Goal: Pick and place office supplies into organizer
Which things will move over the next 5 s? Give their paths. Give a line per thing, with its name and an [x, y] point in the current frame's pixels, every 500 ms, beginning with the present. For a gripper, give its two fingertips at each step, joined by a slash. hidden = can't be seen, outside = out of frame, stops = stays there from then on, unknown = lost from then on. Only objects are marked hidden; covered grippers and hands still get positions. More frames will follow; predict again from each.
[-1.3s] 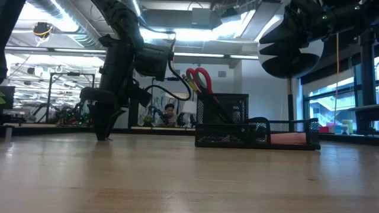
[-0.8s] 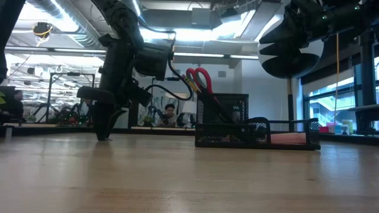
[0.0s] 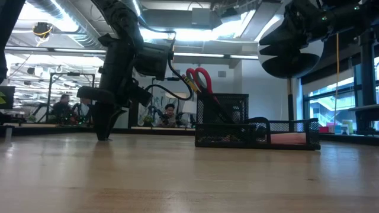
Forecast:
small black binder clip: [105, 138] [105, 130] [120, 107] [164, 80] [201, 84] [213, 105] [218, 116] [218, 128] [218, 139] stops
robot's left gripper: [103, 144]/[100, 145] [112, 132]/[110, 132] [114, 110]/[112, 109] [162, 74]/[159, 71] [204, 84]/[204, 83] [209, 102]/[210, 103] [206, 109]/[207, 111] [205, 116]/[206, 118] [209, 92]/[210, 92] [191, 29]/[192, 26] [158, 20]/[158, 16]
robot's right gripper: [259, 43]/[259, 52] [259, 43]/[259, 52] [259, 43]/[259, 52] [259, 44]/[259, 52] [260, 45]/[260, 53] [260, 47]/[260, 54] [260, 47]/[260, 54] [260, 47]/[260, 54] [260, 47]/[260, 54] [259, 44]/[259, 52] [264, 27]/[263, 35]

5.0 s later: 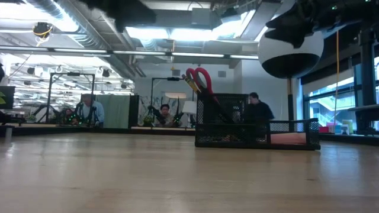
robot's left gripper: [158, 20]/[158, 16] [128, 41]/[128, 37] [113, 42]/[113, 38] [107, 60]/[107, 57] [106, 62]/[106, 59] stops
robot's right gripper: [264, 27]/[263, 35] [280, 16]/[277, 26] [296, 22]/[291, 32] [298, 26]/[293, 36] [294, 49]/[289, 57] [292, 58]/[288, 66] stops

